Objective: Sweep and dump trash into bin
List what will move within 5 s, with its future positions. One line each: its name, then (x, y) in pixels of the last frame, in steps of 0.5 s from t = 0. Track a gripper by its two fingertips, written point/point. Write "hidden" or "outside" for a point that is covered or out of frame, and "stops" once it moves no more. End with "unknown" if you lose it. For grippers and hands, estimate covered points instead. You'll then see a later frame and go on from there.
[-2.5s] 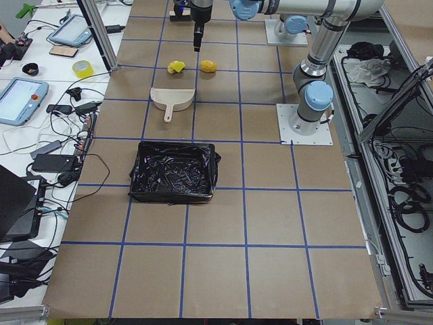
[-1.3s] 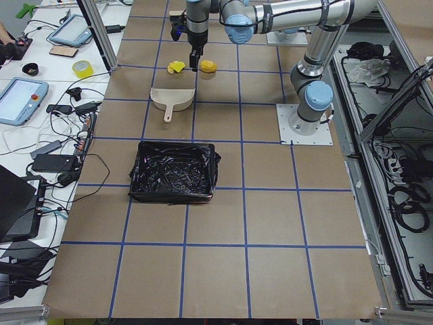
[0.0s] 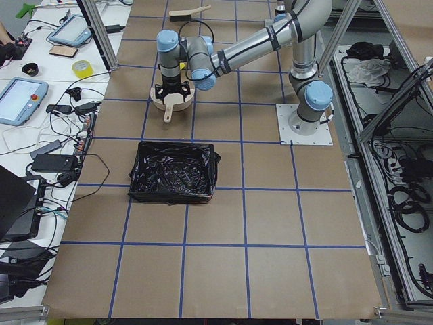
hand brush with black bristles: (187, 14) (187, 14) (187, 14) (187, 14) (187, 14) (187, 14) (185, 15) (182, 19) (180, 26) (178, 39) (179, 51)
robot's left gripper: (165, 104)/(184, 101) (163, 110)/(181, 109) (162, 113)/(178, 112) (166, 114)/(174, 114) stops
robot's right gripper: (191, 2)/outside (192, 9)/(189, 1) (195, 12)/(193, 4) (198, 13)/(196, 6) (201, 15)/(199, 10) (202, 16)/(200, 12) (201, 15)/(201, 13) (198, 16)/(198, 14) (195, 30)/(195, 27) (194, 43)/(194, 41) (194, 55)/(194, 52)

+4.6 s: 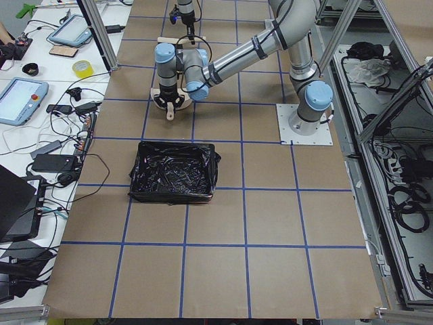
beige dustpan: (171, 100) (172, 100) (172, 100) (172, 100) (173, 100) (174, 100) (182, 100) (190, 100) (195, 99) (200, 99) (201, 99)
hand brush with black bristles: (178, 42) (179, 54) (179, 66) (178, 78) (178, 78) (179, 72) (182, 55) (191, 47) (202, 49) (214, 51) (214, 56)
yellow sponge piece: hidden hidden hidden hidden hidden (160, 91) (168, 91) (176, 91) (181, 91) (186, 91) (186, 91)
robot's left gripper: (168, 112)/(175, 112) (168, 112)/(175, 112) (169, 113)/(175, 113) (169, 112)/(175, 112) (169, 113)/(175, 113) (169, 113)/(175, 113) (177, 113)/(184, 113) (190, 111)/(197, 111) (199, 112)/(205, 111) stops
robot's right gripper: (194, 46)/(194, 44) (194, 57)/(195, 54) (196, 63)/(197, 61) (193, 76)/(195, 73) (190, 86)/(192, 84) (194, 87)/(196, 85) (196, 63)/(198, 61) (211, 43)/(212, 40) (228, 41)/(228, 38) (232, 52)/(233, 49) (228, 62)/(228, 59)

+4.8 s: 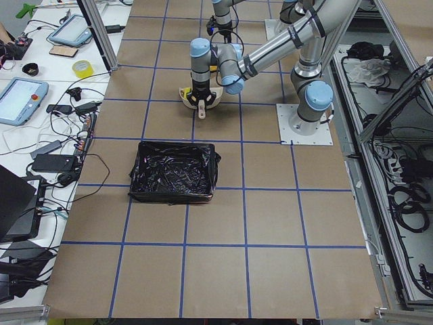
beige dustpan: (201, 99) (201, 99) (200, 100) (200, 100) (197, 101) (194, 105) (192, 118) (190, 131) (193, 149) (197, 169) (199, 183)
hand brush with black bristles: (216, 53) (212, 59) (207, 65) (203, 71) (194, 43) (186, 18) (185, 15) stops
yellow sponge piece: (187, 91) (186, 91) (185, 92) (185, 93) (182, 95) (180, 100) (178, 113) (176, 127) (177, 146) (179, 166) (178, 180)
pale curved peel piece: hidden hidden hidden hidden hidden (187, 98) (186, 112) (184, 126) (186, 144) (188, 163) (189, 177)
orange potato-like lump: (208, 66) hidden hidden hidden hidden hidden hidden (194, 124) hidden hidden hidden
robot's left gripper: (199, 111)/(205, 111) (198, 112)/(204, 112) (197, 112)/(204, 112) (197, 113)/(204, 113) (195, 115)/(202, 115) (193, 116)/(200, 115) (188, 117)/(195, 116) (198, 141)/(206, 138) (219, 177)/(228, 174) (218, 202)/(228, 199) (199, 197)/(209, 195)
robot's right gripper: (230, 56)/(231, 53) (226, 71)/(226, 68) (219, 83)/(220, 81) (218, 80)/(220, 77) (213, 47)/(213, 44) (201, 16)/(201, 13) (197, 11)/(198, 9) (198, 13)/(198, 11) stops

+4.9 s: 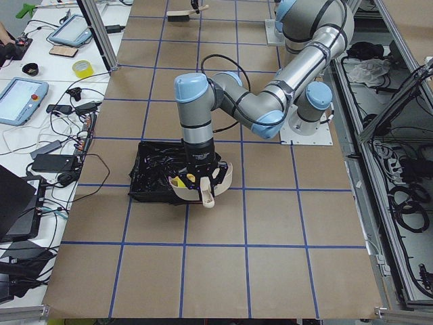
beige dustpan: (201, 185) (192, 177) (187, 170) (180, 150) (168, 116) (157, 82) (161, 85) (165, 92) (166, 94) stops
yellow sponge piece: (180, 182) (172, 171) (165, 164) stops
pale curved peel piece: (190, 179) (184, 170) hidden hidden hidden (176, 165) stops
robot's left gripper: (202, 199)/(212, 197) (183, 188)/(193, 187) (175, 166)/(185, 165) (165, 156)/(175, 156) (150, 127)/(159, 129) (151, 103)/(159, 105) (157, 105)/(164, 105) (164, 111)/(170, 111) (163, 115)/(170, 115) (163, 111)/(169, 112) (164, 110)/(170, 111)
robot's right gripper: (199, 16)/(199, 13) (198, 16)/(199, 11) (196, 13)/(197, 7) outside outside outside stops

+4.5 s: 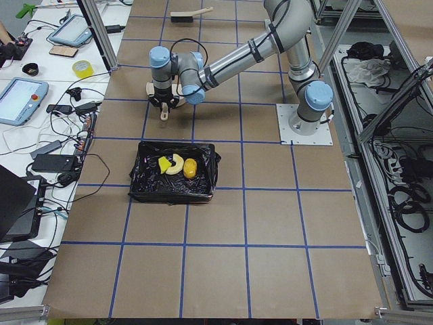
robot's left gripper: (163, 111)/(169, 112) (164, 110)/(170, 111) (159, 106)/(174, 106) (160, 91)/(176, 91) (165, 65)/(180, 60) (184, 50)/(194, 40) (202, 44)/(207, 31) (202, 45)/(206, 32) (201, 52)/(205, 37) stops

